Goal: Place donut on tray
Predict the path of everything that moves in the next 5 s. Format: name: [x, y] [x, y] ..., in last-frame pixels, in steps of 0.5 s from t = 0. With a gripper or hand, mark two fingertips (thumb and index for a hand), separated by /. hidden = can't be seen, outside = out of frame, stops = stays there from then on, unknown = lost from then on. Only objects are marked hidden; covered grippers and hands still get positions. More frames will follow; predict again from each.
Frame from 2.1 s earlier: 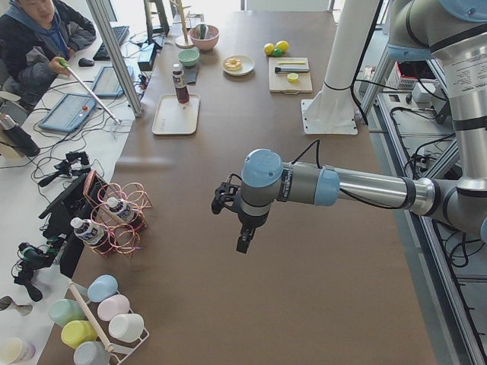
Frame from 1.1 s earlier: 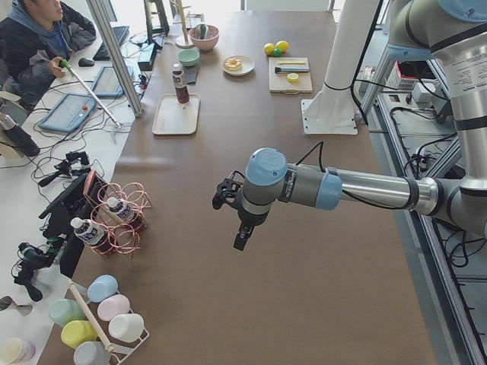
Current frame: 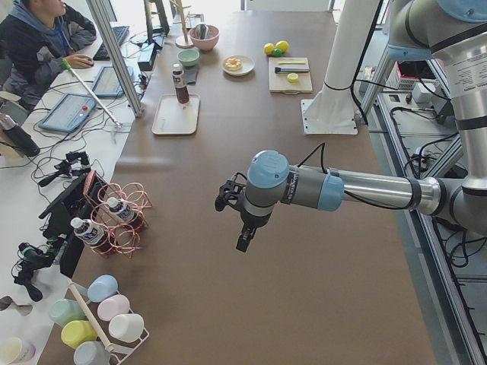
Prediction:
glazed donut: [233, 64] [233, 64] [233, 64] [233, 64] [233, 64] [233, 64] [232, 65] [231, 66] [233, 68] [235, 71] [238, 74]
hand (person's right) on the left: [85, 62]/[94, 62] [91, 46]/[98, 43] [109, 37]/[116, 33] [106, 40]/[113, 38] [87, 50]/[92, 52] [67, 60]/[70, 66] [49, 40]/[55, 44] [31, 18]/[41, 19] [30, 11]/[40, 11] [35, 9]/[44, 7] [43, 16]/[51, 15]
robot's left gripper: [243, 247]/[254, 223] [243, 247]/[254, 223] [243, 248]/[254, 223] [243, 249]/[254, 224] [242, 247]/[253, 223] [241, 247]/[252, 223] [242, 247]/[253, 223] [233, 219]/[240, 196] [234, 160]/[237, 141] [250, 117]/[248, 101] [257, 103]/[254, 87]
robot's right gripper: outside [250, 4]/outside [244, 23]/[244, 19] [239, 40]/[240, 35] [238, 52]/[240, 47] [239, 58]/[241, 54] [239, 57]/[240, 57] [238, 56]/[239, 55] [240, 56]/[240, 56] [243, 58]/[243, 58] [248, 65]/[248, 65]

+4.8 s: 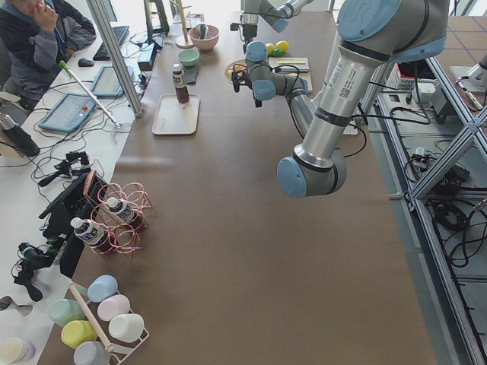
glazed donut: [237, 72] [241, 76] [244, 81] [245, 82] [246, 82] [243, 84] [221, 93] [202, 101] [189, 106] [176, 112] [169, 115]
round cream plate: [241, 72] [244, 76] [248, 81] [249, 82] [249, 82] [246, 84] [224, 93] [205, 101] [193, 106] [180, 112] [172, 115]
hand (person's right) on the left: [38, 8]/[46, 5] [52, 30]/[59, 31] [66, 53]/[71, 57] stops
robot's left gripper: [256, 107]/[253, 91] [258, 100]/[255, 84] [258, 98]/[255, 84] [258, 96]/[256, 89] [257, 93]/[256, 92] [256, 94]/[256, 93] [241, 100]/[241, 99] [209, 115]/[208, 114] [187, 122]/[186, 121] [180, 126]/[180, 125] [181, 125]/[180, 124]
robot's right gripper: [246, 62]/[246, 62] [251, 69]/[251, 69] [255, 71]/[255, 71] [257, 71]/[257, 71] [257, 72]/[258, 72] [256, 69]/[258, 69] [249, 58]/[255, 59] [242, 51]/[246, 50] [236, 38]/[237, 35] [237, 30]/[238, 27] [238, 29]/[238, 25]

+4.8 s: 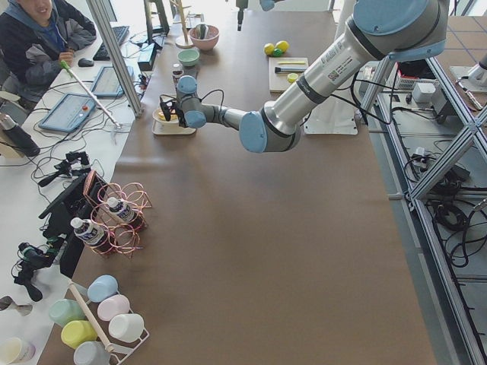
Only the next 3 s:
hand (person's right) on the left: [68, 55]/[73, 59] [67, 55]/[72, 59] [66, 55]/[72, 59] [67, 56]/[72, 60] [67, 58]/[72, 64] [66, 60]/[72, 69] [65, 62]/[72, 74]
robot's left gripper: [180, 125]/[180, 125] [182, 125]/[181, 123] [184, 123]/[180, 113] [195, 128]/[193, 113] [204, 151]/[211, 135] [210, 214]/[226, 196] [223, 238]/[237, 215]
robot's right gripper: [238, 29]/[238, 26] [240, 28]/[240, 25] [240, 26]/[240, 22] [238, 21]/[238, 16] [237, 9]/[236, 2] [240, 1]/outside [240, 0]/outside

